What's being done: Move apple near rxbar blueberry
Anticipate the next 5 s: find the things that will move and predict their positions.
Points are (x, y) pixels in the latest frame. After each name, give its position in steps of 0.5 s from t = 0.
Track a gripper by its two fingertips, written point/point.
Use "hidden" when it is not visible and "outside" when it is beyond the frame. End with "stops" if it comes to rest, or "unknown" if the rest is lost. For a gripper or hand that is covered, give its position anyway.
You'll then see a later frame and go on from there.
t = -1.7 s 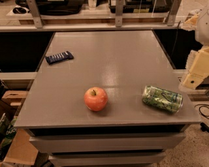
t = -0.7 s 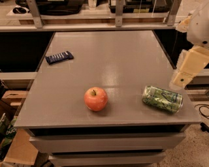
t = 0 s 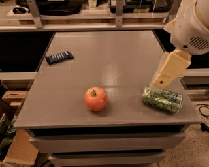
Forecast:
robot gripper with yellow fingers: (153, 89)/(164, 28) (130, 93)/(148, 34) (120, 95)/(141, 37) (112, 98)/(136, 41) (97, 106)/(125, 52) (92, 112)/(123, 62) (89, 114)/(123, 68) (86, 114)/(122, 71) (82, 112)/(121, 71) (81, 112)/(121, 73) (80, 113)/(121, 76)

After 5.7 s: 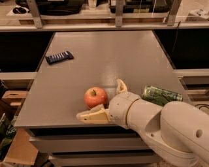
red apple: (96, 99) (96, 99) (96, 98) (96, 97) (96, 94) (93, 86) (86, 77) (82, 77) (77, 75) (70, 72) (64, 69)
robot gripper with yellow fingers: (78, 116)/(119, 80) (78, 114)/(113, 83) (83, 105)/(103, 88) (82, 103)/(103, 87) (83, 99)/(103, 83) (80, 92)/(100, 75) (73, 85)/(92, 67) (70, 85)/(89, 67) (65, 83)/(83, 65) (59, 80)/(76, 62) (53, 77)/(70, 59)

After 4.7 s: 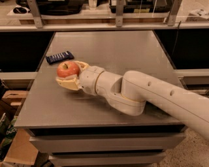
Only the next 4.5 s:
red apple: (68, 71) (62, 68) (58, 65) (56, 64) (56, 63) (58, 63) (59, 62) (60, 60) (62, 59) (63, 60)
robot gripper with yellow fingers: (56, 79)/(74, 62) (51, 76)/(68, 58) (48, 73)/(64, 56) (46, 71)/(61, 54) (46, 69)/(61, 54) (48, 68)/(63, 54) (49, 68)/(64, 53) (50, 66)/(66, 52) (52, 64)/(67, 51) (51, 70)/(75, 46)

